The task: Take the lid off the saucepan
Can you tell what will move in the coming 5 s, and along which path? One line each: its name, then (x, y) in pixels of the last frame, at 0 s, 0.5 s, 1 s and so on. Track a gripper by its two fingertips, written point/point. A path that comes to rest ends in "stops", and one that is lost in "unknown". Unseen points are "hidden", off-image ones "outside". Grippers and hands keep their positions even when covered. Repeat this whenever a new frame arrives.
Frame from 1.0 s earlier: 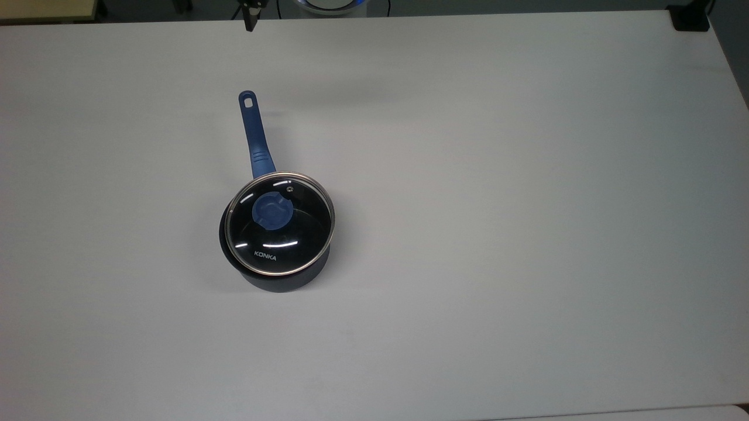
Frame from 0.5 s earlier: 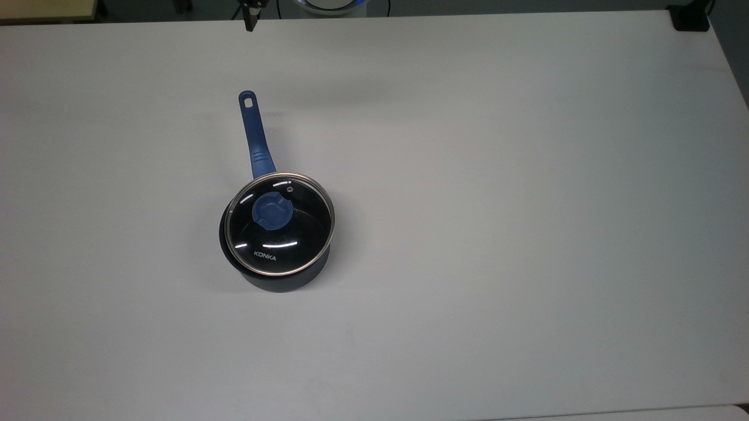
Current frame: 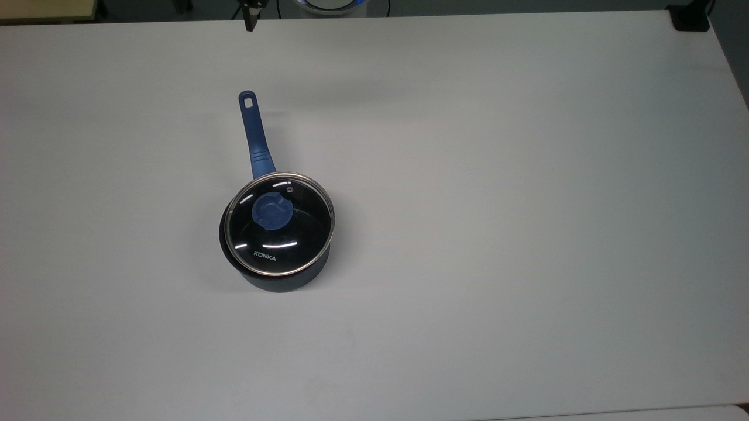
glass lid with blue knob: (280, 223) (280, 223) (280, 223) (280, 223) (280, 223) (280, 223) (279, 224) (279, 225) (268, 206) (232, 119) (166, 59)
gripper: (185, 13)/(249, 28) (186, 14)/(249, 30) (193, 23)/(255, 39) (194, 69)/(256, 85) (206, 149)/(252, 178) (251, 195)/(289, 227) (256, 203)/(295, 234) (261, 213)/(292, 237) (258, 213)/(281, 231) (217, 115)/(247, 126) (150, 58)/(182, 60)

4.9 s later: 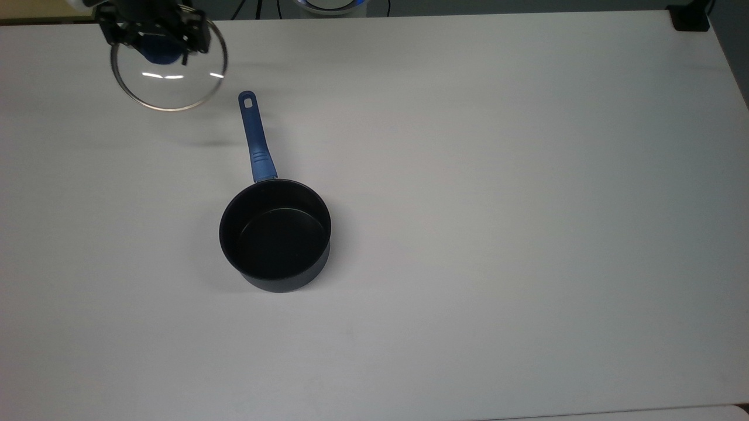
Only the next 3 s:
glass lid with blue knob: (169, 58) (152, 64) (179, 92) (198, 110) stops
gripper: (156, 62)/(188, 65) (140, 62)/(171, 61) (173, 91)/(201, 88) (181, 104)/(219, 105) (130, 72)/(181, 77) (105, 34)/(158, 50) (181, 32)/(235, 53)

